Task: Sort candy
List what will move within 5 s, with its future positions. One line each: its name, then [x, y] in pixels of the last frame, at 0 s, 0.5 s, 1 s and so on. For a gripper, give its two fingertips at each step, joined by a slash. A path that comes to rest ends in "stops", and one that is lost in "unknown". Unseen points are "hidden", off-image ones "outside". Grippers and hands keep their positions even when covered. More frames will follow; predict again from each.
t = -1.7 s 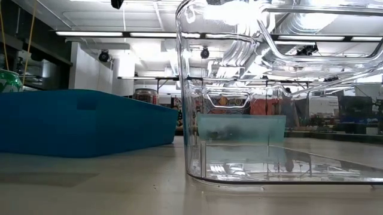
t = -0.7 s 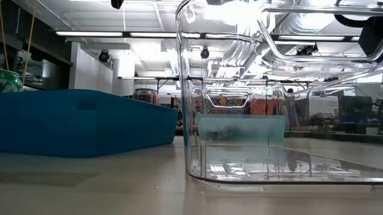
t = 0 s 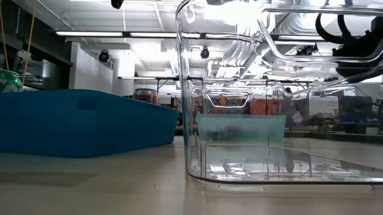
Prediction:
robot's right gripper: outside outside [342, 69]/[342, 69] outside outside [136, 61]/[136, 61] [130, 120]/[130, 120] [131, 125]/[139, 126] [170, 69]/[173, 72] [244, 47]/[248, 57] [253, 44]/[259, 54]

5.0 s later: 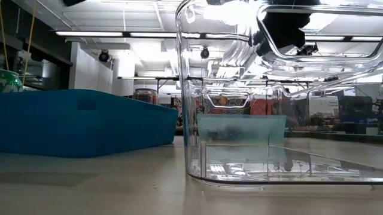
robot's right gripper: [253, 44]/[259, 54] [257, 50]/[262, 58] [257, 50]/[263, 59] [258, 50]/[263, 59] [259, 51]/[264, 60] [259, 51]/[264, 60] [258, 51]/[264, 59] [264, 34]/[267, 46] outside outside outside

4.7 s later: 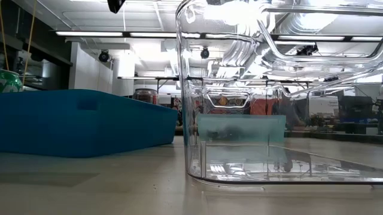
robot's right gripper: outside outside outside outside outside outside [108, 88]/[109, 89] [110, 117]/[111, 118] [111, 90]/[119, 96] [205, 66]/[200, 75] [323, 3]/[312, 31]

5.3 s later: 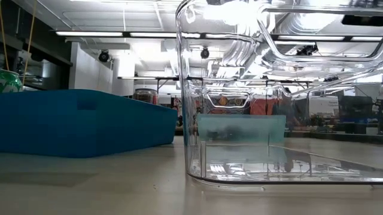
robot's right gripper: outside outside outside outside outside [286, 24]/[286, 24] [161, 8]/[161, 8] [117, 82]/[117, 82] [119, 129]/[119, 129] [103, 93]/[112, 95] [167, 67]/[165, 74]

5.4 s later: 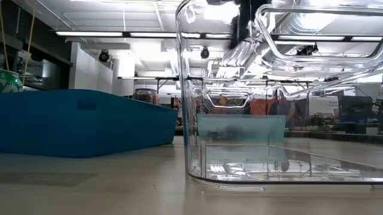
robot's left gripper: outside outside outside outside outside outside outside outside [127, 16]/[127, 16] [122, 98]/[122, 98] [117, 117]/[120, 116]
robot's right gripper: [230, 40]/[228, 50] [268, 2]/[268, 21] [270, 6]/[271, 23] [271, 9]/[272, 26] [273, 13]/[274, 29] [276, 19]/[277, 34] [277, 23]/[279, 36] stops

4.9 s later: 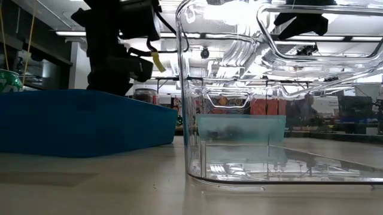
robot's left gripper: [116, 117]/[118, 117] [122, 88]/[127, 80] outside outside outside outside outside outside outside outside outside
robot's right gripper: [276, 26]/[279, 38] [278, 28]/[281, 40] [277, 27]/[282, 40] [280, 30]/[284, 43] [280, 30]/[284, 43] [280, 30]/[284, 43] [280, 30]/[284, 43] [280, 31]/[284, 43] [285, 37]/[288, 47] [287, 39]/[290, 49] [288, 40]/[291, 49]

